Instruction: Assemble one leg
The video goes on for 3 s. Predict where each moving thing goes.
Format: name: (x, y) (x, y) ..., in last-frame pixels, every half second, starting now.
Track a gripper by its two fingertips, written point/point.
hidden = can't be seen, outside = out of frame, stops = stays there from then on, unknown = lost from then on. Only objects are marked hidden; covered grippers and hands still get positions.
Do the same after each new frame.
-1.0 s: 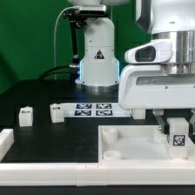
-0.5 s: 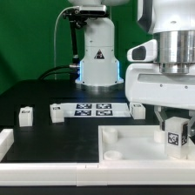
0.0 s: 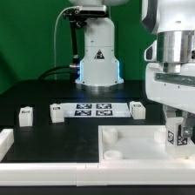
white table leg with tags: (178, 138) (178, 138) (178, 138) (178, 138) (175, 138) (168, 137) (162, 135)
white square tabletop: (148, 147) (148, 147) (148, 147) (148, 147) (146, 147) (138, 144) (131, 142)
gripper: (174, 130)/(183, 134) (169, 129)/(189, 136) (161, 129)/outside (153, 132)/(190, 133) (153, 133)/(183, 133) (159, 133)/(176, 134) (161, 130)/(177, 133)

